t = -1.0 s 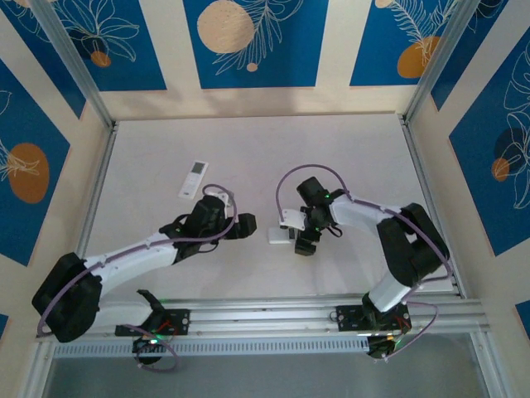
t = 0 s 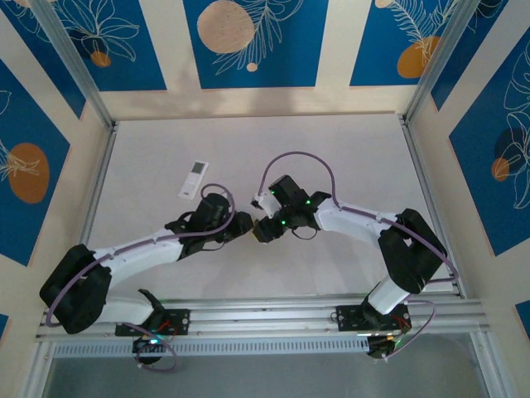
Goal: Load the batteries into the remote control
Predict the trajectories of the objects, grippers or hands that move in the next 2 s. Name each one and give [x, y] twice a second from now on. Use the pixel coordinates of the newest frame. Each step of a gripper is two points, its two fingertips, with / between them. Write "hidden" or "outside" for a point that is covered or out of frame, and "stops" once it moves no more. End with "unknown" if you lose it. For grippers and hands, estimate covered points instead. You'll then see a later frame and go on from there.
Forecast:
red and white remote control: [253, 229] [230, 209] [214, 183] stops
robot's left gripper: [246, 226]/[252, 223] [217, 183]/[221, 183] [212, 176]/[219, 180] [183, 172]/[210, 175] [147, 200]/[176, 199]
robot's right gripper: [256, 235]/[264, 227] [263, 213]/[279, 207] [295, 205]/[313, 207] [347, 194]/[371, 201] [336, 184]/[362, 185]

